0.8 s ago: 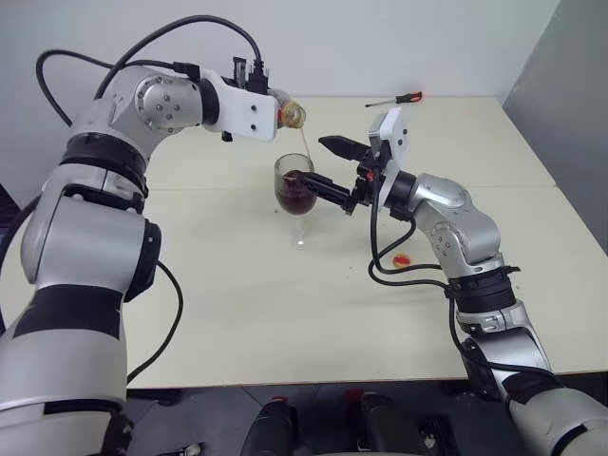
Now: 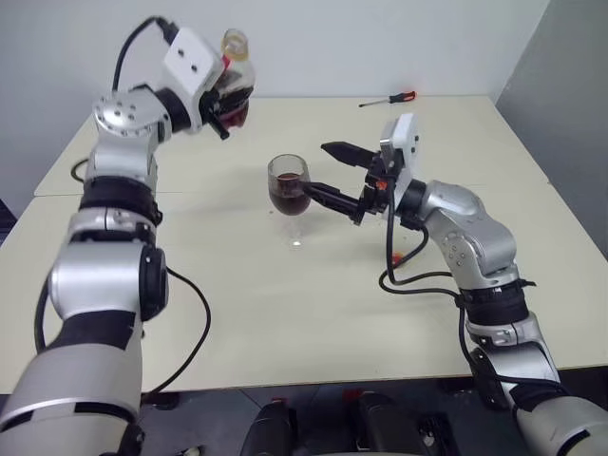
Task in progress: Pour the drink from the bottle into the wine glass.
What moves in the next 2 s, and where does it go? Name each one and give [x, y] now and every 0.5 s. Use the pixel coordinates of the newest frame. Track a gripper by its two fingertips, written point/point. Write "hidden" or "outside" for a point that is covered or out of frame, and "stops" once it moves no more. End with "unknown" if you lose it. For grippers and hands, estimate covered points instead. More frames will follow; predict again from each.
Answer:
clear plastic drink bottle: [233, 84] [161, 152] [176, 205] [179, 214] [181, 215]
left gripper: [212, 74]/[253, 87] [138, 150]/[178, 145] [153, 199]/[190, 192] [160, 228]/[199, 225] [147, 259]/[192, 255]
right gripper: [321, 145]/[295, 184] [331, 223]/[316, 271] [329, 228]/[311, 272] [328, 220]/[308, 262] [333, 221]/[313, 262]

